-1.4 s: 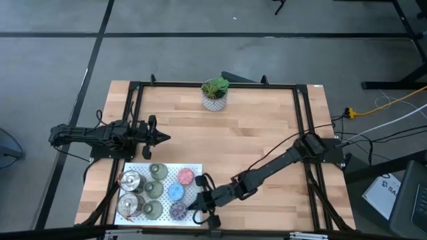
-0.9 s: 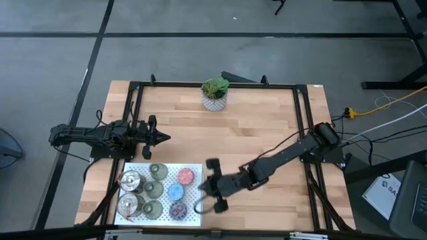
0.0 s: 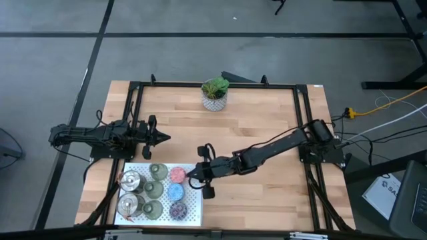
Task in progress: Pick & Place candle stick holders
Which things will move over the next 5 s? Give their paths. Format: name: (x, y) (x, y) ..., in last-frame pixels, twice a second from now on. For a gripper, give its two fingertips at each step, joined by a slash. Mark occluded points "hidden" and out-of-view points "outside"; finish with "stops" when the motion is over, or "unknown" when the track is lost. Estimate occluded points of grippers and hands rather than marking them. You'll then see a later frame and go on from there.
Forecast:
robot's right gripper: (186, 176)/(186, 175) (198, 181)/(198, 180) (225, 176)/(225, 175) (245, 148)/(245, 147) (250, 160)/(249, 159) (254, 151)/(254, 150) (257, 151)/(257, 150) (256, 148)/(256, 147) (258, 146)/(258, 145) (262, 126)/(262, 125) (267, 121)/(267, 120)

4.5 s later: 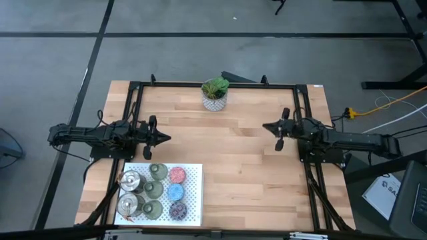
robot's right gripper: (262, 126)/(262, 125) (267, 121)/(267, 120) (265, 129)/(265, 128) (266, 126)/(266, 125) (265, 137)/(265, 136) (264, 136)/(264, 135) (264, 135)/(264, 134) stops

